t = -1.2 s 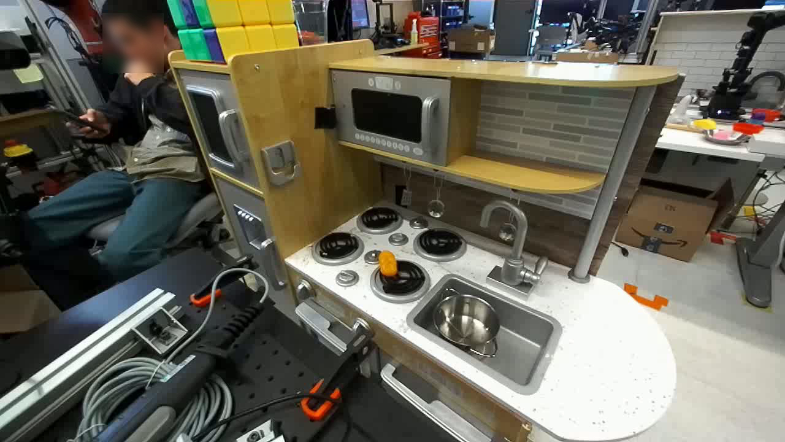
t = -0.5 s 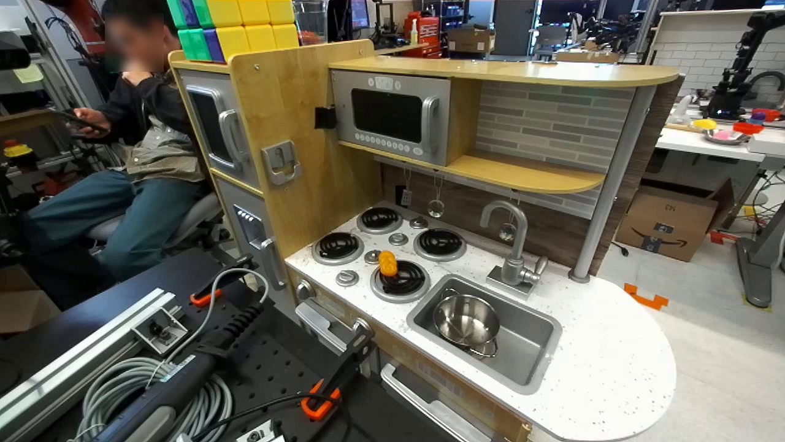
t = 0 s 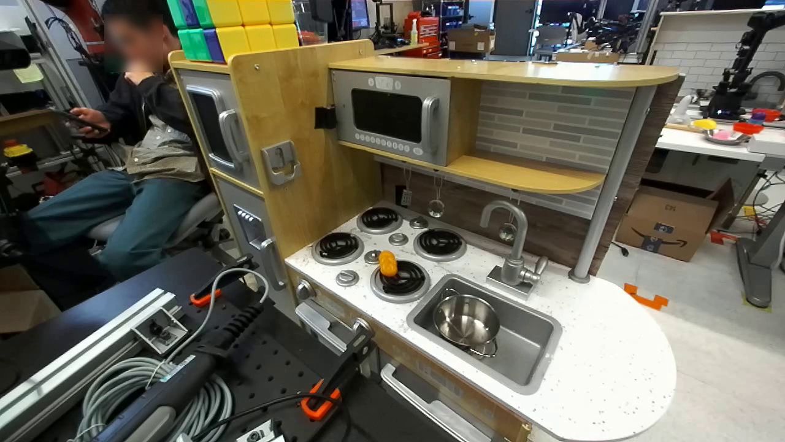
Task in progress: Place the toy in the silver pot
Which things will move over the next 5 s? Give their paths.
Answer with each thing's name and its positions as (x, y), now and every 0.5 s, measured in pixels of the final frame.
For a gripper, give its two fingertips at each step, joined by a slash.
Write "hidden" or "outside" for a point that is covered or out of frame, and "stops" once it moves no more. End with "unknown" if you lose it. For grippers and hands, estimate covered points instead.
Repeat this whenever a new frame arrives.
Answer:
gripper: outside/(329, 18) (439, 75)/(348, 86) (397, 168)/(323, 171) (368, 228)/(317, 226) (378, 236)/(324, 238) (396, 234)/(338, 246) (395, 235)/(339, 247) (388, 245)/(343, 257) (408, 247)/(369, 255) (412, 247)/(375, 254) (413, 248)/(377, 256)

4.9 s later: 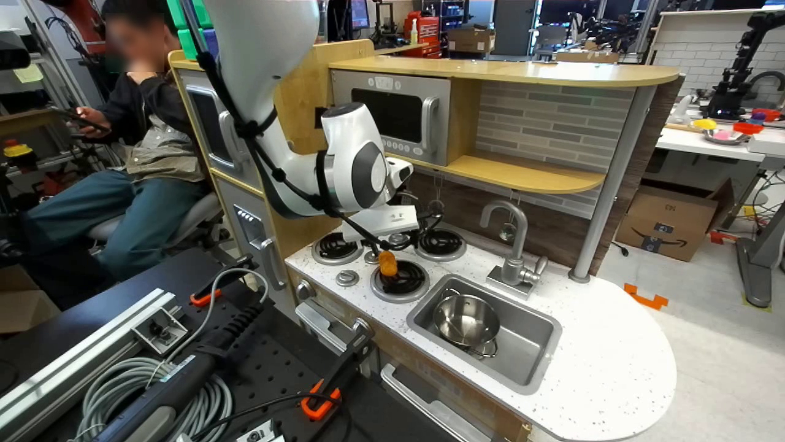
orange toy: (388, 264) (388, 264) (392, 262) (417, 256) (437, 288) (455, 316) (454, 308) (457, 323) (461, 330) (467, 330) (472, 330)
gripper: (414, 245)/(378, 253) (410, 259)/(379, 264) (401, 261)/(386, 262) (432, 255)/(421, 254) (490, 325)/(477, 320) (472, 319)/(462, 312) (472, 310)/(462, 303) (477, 326)/(468, 319) (482, 337)/(466, 324) (488, 322)/(455, 298) (475, 275)/(437, 253)

